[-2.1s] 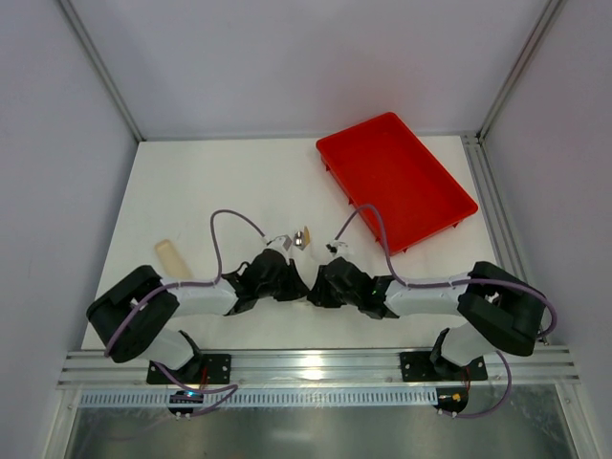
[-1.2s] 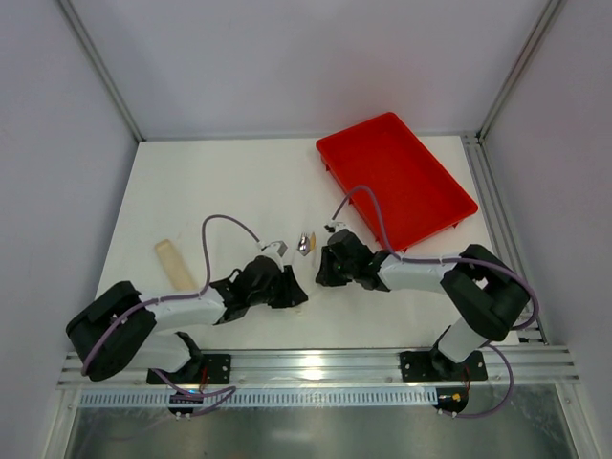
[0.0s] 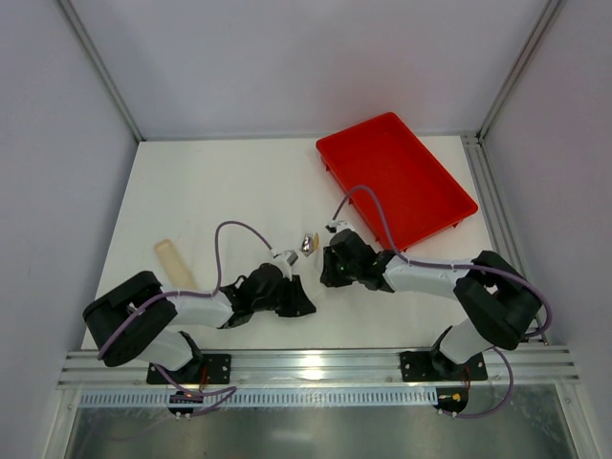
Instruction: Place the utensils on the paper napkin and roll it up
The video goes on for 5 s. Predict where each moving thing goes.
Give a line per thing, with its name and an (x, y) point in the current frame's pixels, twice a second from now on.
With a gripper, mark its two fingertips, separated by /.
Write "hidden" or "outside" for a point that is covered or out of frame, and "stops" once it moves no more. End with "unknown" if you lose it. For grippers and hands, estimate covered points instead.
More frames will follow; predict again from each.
robot's left gripper: (311, 308)/(315, 309) (311, 308)/(315, 308) (307, 304)/(313, 304) (306, 294)/(313, 294) (304, 298)/(310, 299) (306, 300)/(311, 300) (308, 302)/(314, 303) (309, 303)/(314, 303) (303, 303)/(313, 304) (280, 268)/(293, 266) (278, 286)/(289, 283)
robot's right gripper: (322, 279)/(328, 278) (315, 282)/(320, 281) (319, 286)/(322, 286) (319, 288)/(321, 287) (323, 284)/(330, 283) (308, 269)/(321, 269) (308, 270)/(319, 270) (307, 272)/(316, 272) (306, 273)/(306, 273) (305, 272)/(306, 272) (305, 268)/(305, 268)

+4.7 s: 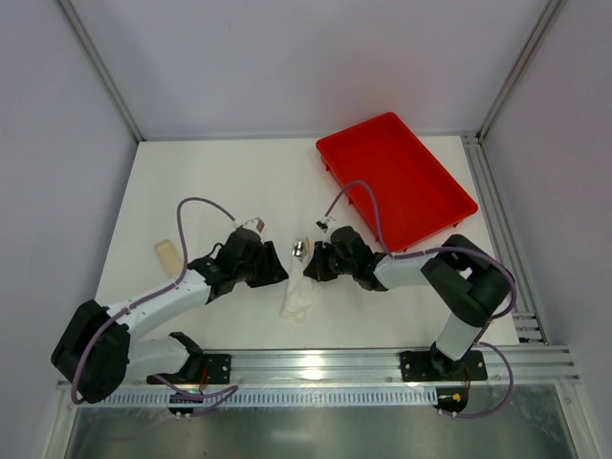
white paper napkin: (300, 287) (303, 285) (310, 282) (318, 277) (321, 275) (316, 271) (314, 272) (313, 272) (311, 275) (308, 274) (304, 269)
metal fork: (296, 277) (299, 275) (305, 271) (309, 267) (312, 264) (307, 258) (305, 259) (304, 259) (305, 263) (304, 262) (300, 257)
metal spoon: (296, 279) (298, 277) (305, 274) (309, 269) (312, 267) (307, 262) (305, 263) (304, 262) (303, 266) (302, 265) (298, 260)
gold-tinted knife: (301, 276) (304, 273) (308, 269) (313, 263) (316, 262) (312, 256) (310, 257) (310, 258) (310, 262) (308, 261) (305, 256)
robot's left gripper: (275, 278)/(287, 276) (279, 288)/(290, 286) (287, 276)/(299, 275) (292, 273)/(304, 275) (300, 268)/(309, 274) (305, 265)/(311, 272) (311, 263)/(313, 270) (312, 264)/(313, 268) (312, 267)/(313, 268) (306, 264)/(308, 265) (305, 262)/(306, 263)
robot's right gripper: (305, 272)/(306, 272) (306, 267)/(307, 267) (308, 265)/(308, 265) (311, 261)/(311, 261) (313, 260)/(313, 259) (309, 254)/(309, 254) (308, 254)/(308, 254) (307, 253)/(307, 252) (308, 252)/(309, 251) (324, 252)/(330, 248) (310, 267)/(320, 260)

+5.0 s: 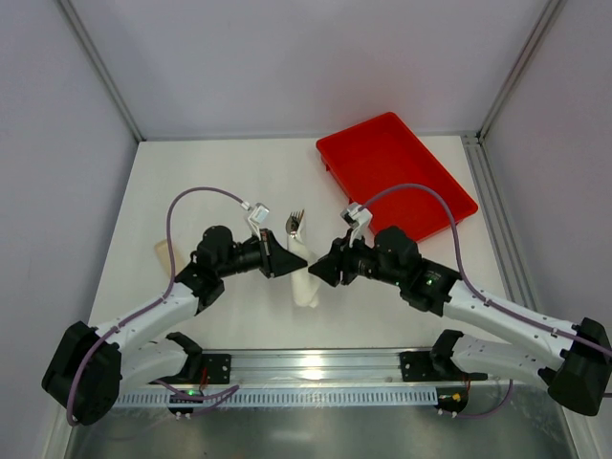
robot's left gripper: (304, 261)/(306, 262) (306, 270)/(308, 271) (306, 271)/(307, 272) (305, 270)/(306, 271) (301, 266)/(303, 266) (300, 260)/(302, 260) (302, 257)/(304, 258) (303, 256)/(305, 257) (305, 255)/(306, 256) (304, 250)/(308, 254) (308, 248)/(311, 253)
robot's right gripper: (310, 267)/(319, 260) (310, 263)/(321, 250) (315, 266)/(315, 265) (313, 262)/(322, 251) (311, 254)/(321, 246) (305, 274)/(315, 266) (300, 273)/(310, 265) (300, 276)/(307, 269) (302, 276)/(304, 273) stops

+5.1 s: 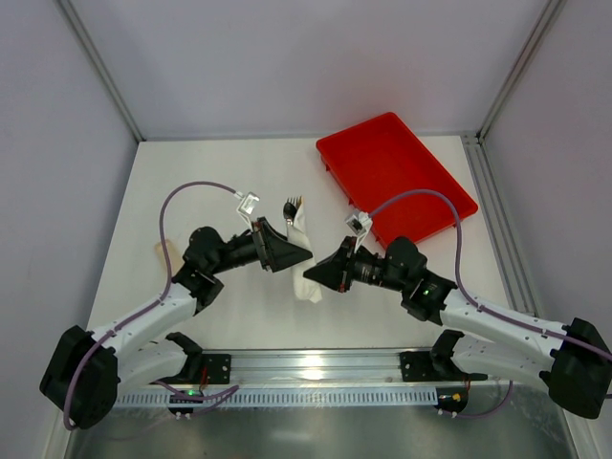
white paper napkin: (303, 259) (302, 256) (301, 256) (303, 256) (315, 224) (325, 216) (328, 217) (329, 218) (329, 218) (331, 215) (347, 182)
metal fork: (300, 246) (299, 244) (297, 244) (299, 243) (313, 211) (322, 204) (324, 205) (326, 206) (326, 207) (327, 205) (342, 169)
metal spoon: (298, 249) (297, 247) (296, 247) (298, 246) (311, 214) (322, 207) (324, 207) (326, 208) (326, 208) (327, 207) (341, 171)
gold-tinted knife: (305, 245) (304, 243) (304, 243) (304, 242) (317, 211) (327, 204) (330, 205) (332, 206) (333, 207) (333, 205) (346, 168)
robot's left gripper: (308, 248)/(311, 253) (309, 252)/(312, 256) (310, 253)/(311, 254) (307, 253)/(309, 253) (320, 213)/(322, 212) (334, 212)/(335, 212) (337, 214)/(339, 214) (338, 217)/(340, 217) (338, 218)/(340, 217) (338, 214)/(340, 213) (350, 176)/(352, 175)
robot's right gripper: (304, 272)/(305, 271) (303, 270)/(304, 269) (302, 270)/(303, 269) (336, 253)/(344, 250) (371, 223)/(389, 230) (335, 247)/(348, 240) (321, 256)/(331, 246) (324, 252)/(328, 248) (321, 255)/(325, 250) (322, 259)/(331, 253) (386, 236)/(407, 245)

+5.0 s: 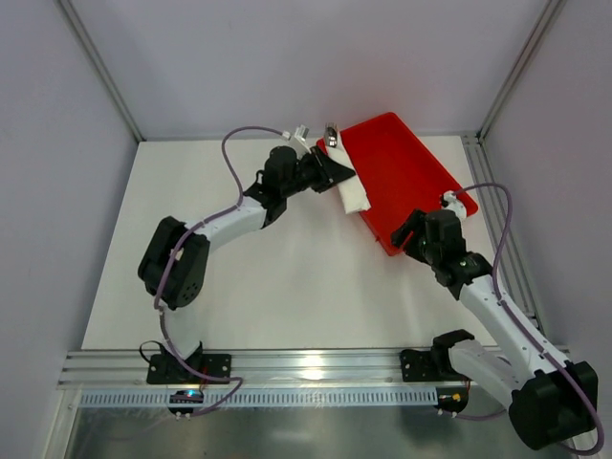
white paper napkin: (348, 179) (361, 185) (372, 182) (373, 196) (366, 199) (363, 200) (362, 201) (360, 203) (362, 203) (365, 201) (373, 194)
metal fork: (343, 166) (355, 174) (366, 171) (367, 187) hidden hidden hidden hidden hidden hidden (370, 184)
metal spoon: (342, 168) (355, 176) (366, 173) (367, 189) hidden hidden hidden hidden hidden hidden (370, 186)
gold-tinted knife: (347, 165) (358, 173) (369, 171) (369, 186) hidden hidden hidden hidden hidden hidden (374, 185)
red plastic tray: (396, 182) (395, 182) (390, 181) (351, 197) (359, 195) (360, 195) (360, 195) (360, 195) (360, 195) (364, 192) (374, 184)
robot's left gripper: (352, 175)/(354, 173) (364, 184)/(366, 182) (375, 178)/(377, 176) (374, 194)/(376, 191) (366, 199)/(368, 197) (364, 202)/(366, 199) (361, 203)/(363, 200) (356, 206)/(361, 201) (354, 207)/(360, 200) (356, 199)/(364, 191) (353, 194)/(363, 187)
robot's right gripper: (393, 235)/(413, 245) (423, 225)/(439, 241) (416, 231)/(422, 237) (411, 235)/(413, 236) (410, 239)/(411, 241) (409, 239)/(411, 241) (409, 239)/(411, 241) (409, 239)/(411, 241) (409, 239)/(411, 241) (411, 237)/(412, 240) (414, 234)/(415, 237)

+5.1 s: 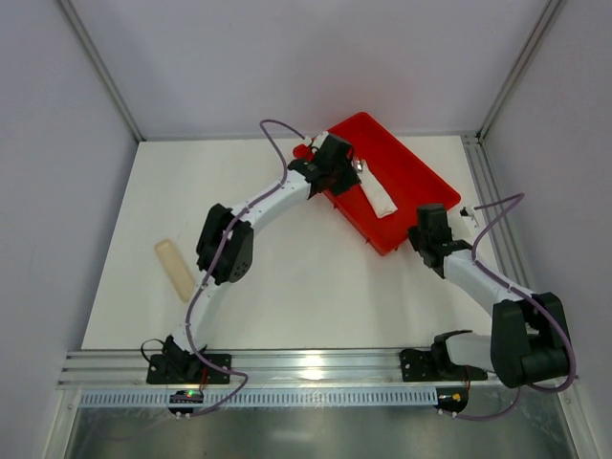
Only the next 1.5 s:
robot's left gripper: (349, 188)/(359, 182) (315, 171)/(338, 165) (276, 208)/(308, 207) (260, 243)/(287, 246)
robot's right gripper: (414, 231)/(415, 233) (413, 213)/(433, 239) (402, 219)/(432, 230) (393, 241)/(420, 245)

